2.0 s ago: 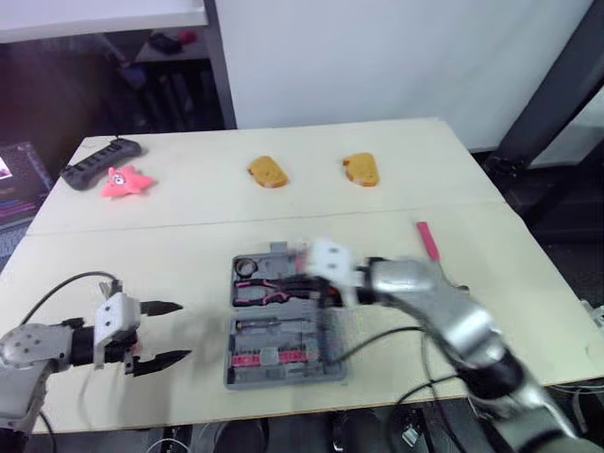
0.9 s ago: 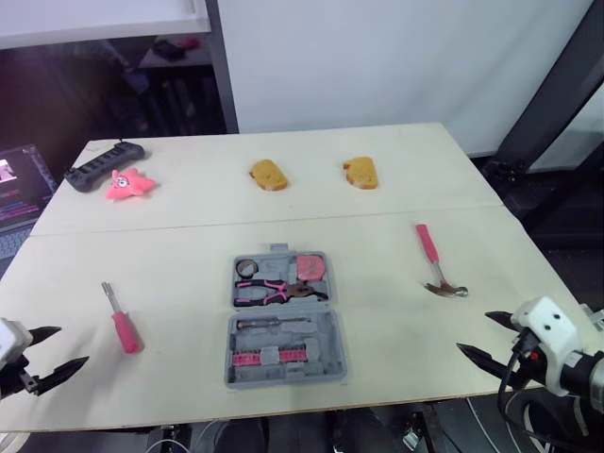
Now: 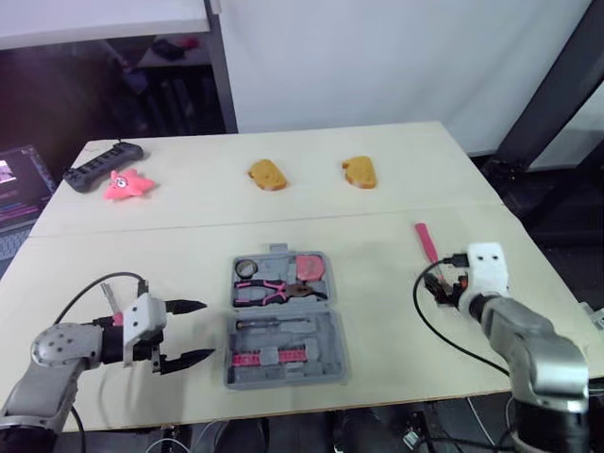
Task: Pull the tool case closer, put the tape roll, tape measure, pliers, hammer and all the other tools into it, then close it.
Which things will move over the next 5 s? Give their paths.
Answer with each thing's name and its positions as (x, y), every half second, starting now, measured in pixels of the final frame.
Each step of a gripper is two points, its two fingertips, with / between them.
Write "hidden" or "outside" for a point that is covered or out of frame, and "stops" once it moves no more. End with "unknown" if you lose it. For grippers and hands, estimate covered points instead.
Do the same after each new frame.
grey tool case: (285, 319) (285, 319) (285, 319) (284, 319) (281, 320) (281, 320) (280, 320) (279, 320) (276, 319) (272, 318) (270, 317)
pink-handled hammer: (434, 262) (433, 262) (432, 262) (404, 265) (313, 297) (282, 327) (278, 337) (276, 340) (272, 338) (268, 337) (266, 336)
left gripper: (208, 306)/(215, 349) (221, 304)/(230, 350) (218, 305)/(226, 350) (213, 300)/(222, 345) (189, 308)/(200, 352) (183, 321)/(191, 368) (187, 322)/(192, 372) (186, 318)/(191, 368) stops
right gripper: (449, 273)/(425, 281) (447, 272)/(427, 277) (439, 272)/(428, 275) (414, 276)/(405, 281) (335, 301)/(330, 308) (309, 322)/(307, 333) (304, 330)/(302, 341) (302, 332)/(301, 343) (297, 332)/(294, 344) (291, 331)/(287, 344) (285, 330)/(281, 342)

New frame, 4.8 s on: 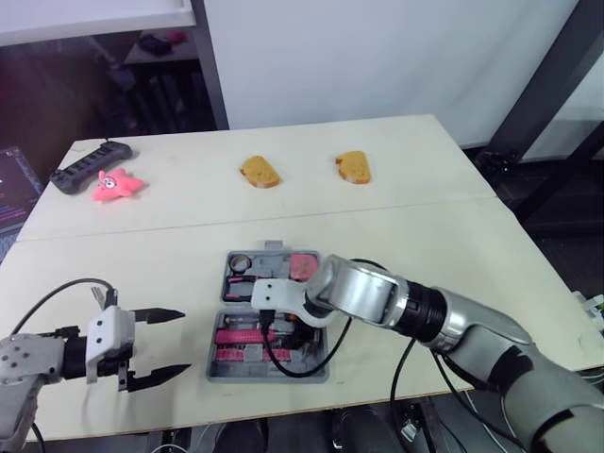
left gripper: (186, 314)/(192, 364) (186, 314)/(192, 363) (186, 313)/(192, 362) (186, 312)/(192, 361) (186, 312)/(192, 361) (185, 311)/(192, 359) (158, 302)/(169, 345) (94, 311)/(114, 346) (72, 317)/(99, 345) (80, 317)/(113, 337) (88, 319)/(127, 326)
right gripper: (287, 330)/(283, 344) (282, 330)/(279, 341) (277, 330)/(274, 338) (267, 329)/(265, 335) (272, 332)/(270, 337) (289, 311)/(289, 315) (371, 306)/(368, 314) (462, 309)/(443, 332) (473, 294)/(446, 324) (426, 281)/(402, 315) (375, 278)/(357, 319)

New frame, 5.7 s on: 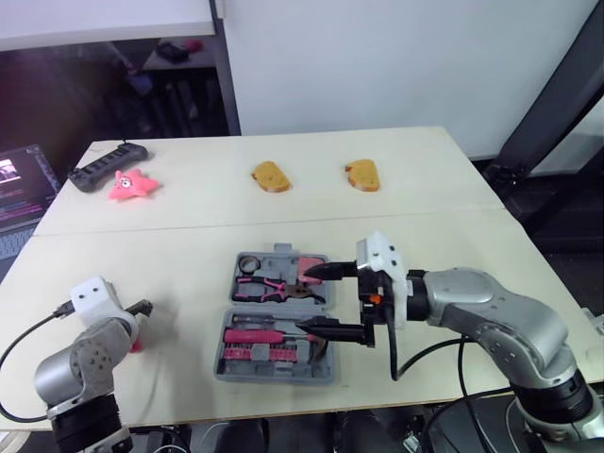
pink-handled screwdriver: (124, 319) (125, 319) (121, 305) (208, 314) (251, 364) (266, 366) (274, 369) (273, 366) (274, 365) stops
left gripper: (99, 321)/(146, 312) (115, 327)/(132, 323) (117, 319)/(132, 316) (198, 310)/(204, 323) (243, 354)/(242, 373) (259, 358)/(260, 375) (269, 363)/(270, 379) (267, 359)/(268, 375) (261, 359)/(262, 373) (254, 359)/(255, 370) (247, 359)/(248, 368)
right gripper: (303, 274)/(294, 324) (305, 273)/(294, 321) (306, 272)/(295, 320) (351, 287)/(341, 331) (359, 293)/(348, 337) (356, 292)/(343, 336) (348, 289)/(337, 334) stops

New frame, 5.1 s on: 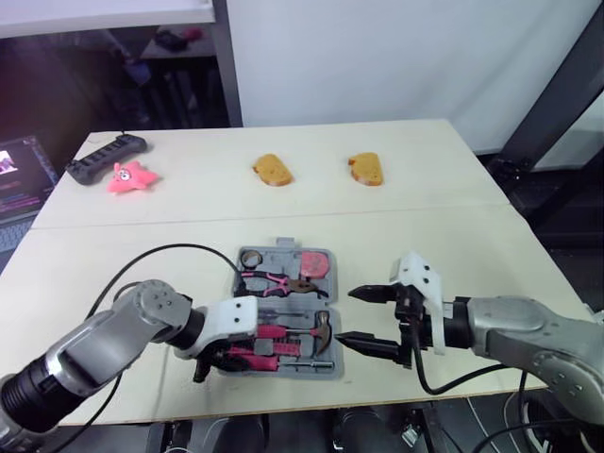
grey tool case: (283, 314) (283, 314) (283, 314) (284, 315) (284, 316) (282, 325) (280, 337) (280, 345) stops
pink-handled hammer: (280, 331) (280, 331) (280, 331) (281, 333) (281, 334) (280, 344) (279, 357) (278, 364) stops
pink-handled screwdriver: (278, 363) (278, 363) (278, 363) (278, 365) (278, 366) (279, 378) (280, 393) (279, 402) (282, 402) stops
pink and black pliers: (280, 286) (280, 286) (280, 286) (281, 287) (281, 289) (279, 297) (276, 308) (273, 314) (272, 315) (273, 314) (277, 313)
pink tape measure: (315, 264) (315, 264) (315, 264) (315, 266) (315, 268) (313, 274) (311, 281) (308, 287) (305, 286) (306, 286) (310, 286)
black tape roll: (251, 259) (251, 259) (251, 259) (251, 261) (252, 263) (249, 271) (245, 281) (242, 288) (239, 290) (240, 290) (244, 289)
left gripper: (245, 359)/(246, 367) (267, 356)/(267, 362) (272, 361)/(272, 368) (246, 332)/(246, 338) (221, 303)/(221, 308) (225, 310)/(225, 314) (235, 326)/(235, 329) (232, 334)/(232, 338) (231, 337)/(231, 341) (233, 336)/(233, 340) (236, 335)/(236, 338)
right gripper: (347, 293)/(333, 336) (346, 295)/(332, 338) (348, 296)/(333, 339) (356, 301)/(347, 327) (363, 307)/(361, 316) (346, 310)/(346, 315) (324, 312)/(324, 317) (322, 320)/(322, 324) (319, 317)/(319, 321) (320, 315)/(320, 320) (324, 317)/(324, 322)

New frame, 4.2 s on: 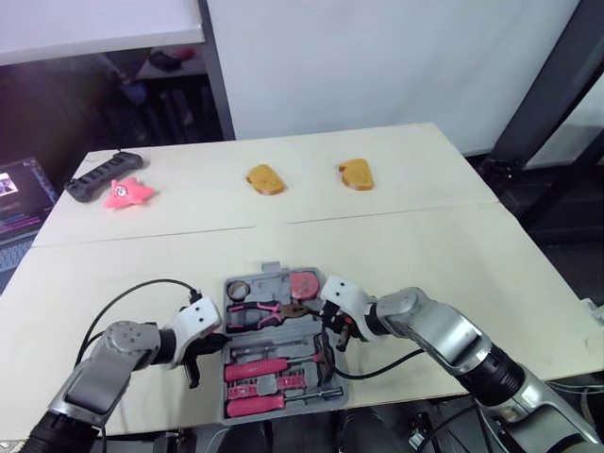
left gripper: (231, 337)/(231, 341) (234, 336)/(234, 340) (229, 334)/(229, 338) (206, 345)/(206, 350) (240, 387)/(240, 393) (244, 384)/(244, 390) (248, 381)/(248, 387) stops
right gripper: (318, 314)/(318, 319) (322, 316)/(322, 321) (331, 314)/(331, 319) (354, 303)/(354, 307) (339, 304)/(339, 309) (325, 295)/(324, 301) (312, 286)/(310, 293) (303, 281)/(301, 286) (302, 279)/(299, 281) (301, 277)/(298, 276) (289, 281)/(286, 282)

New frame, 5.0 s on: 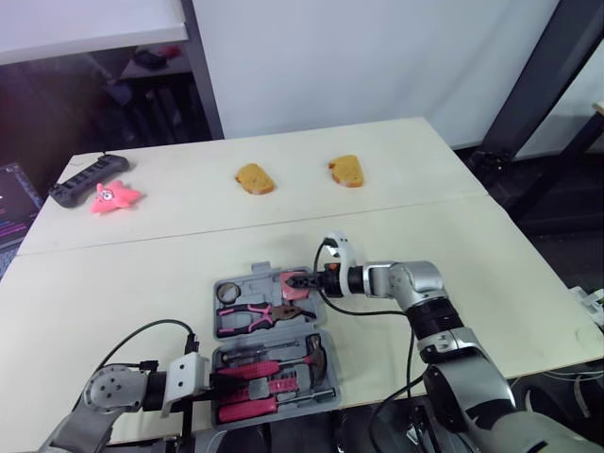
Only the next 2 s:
grey tool case: (272, 346) (271, 342) (270, 342) (277, 374) (280, 372)
left gripper: (247, 380)/(247, 386) (247, 380)/(247, 386) (207, 370)/(207, 374) (159, 357)/(159, 360) (160, 344)/(160, 348)
right gripper: (289, 281)/(286, 282) (294, 271)/(291, 275) (297, 266)/(291, 277) (335, 335)/(335, 393) (404, 317)/(397, 372)

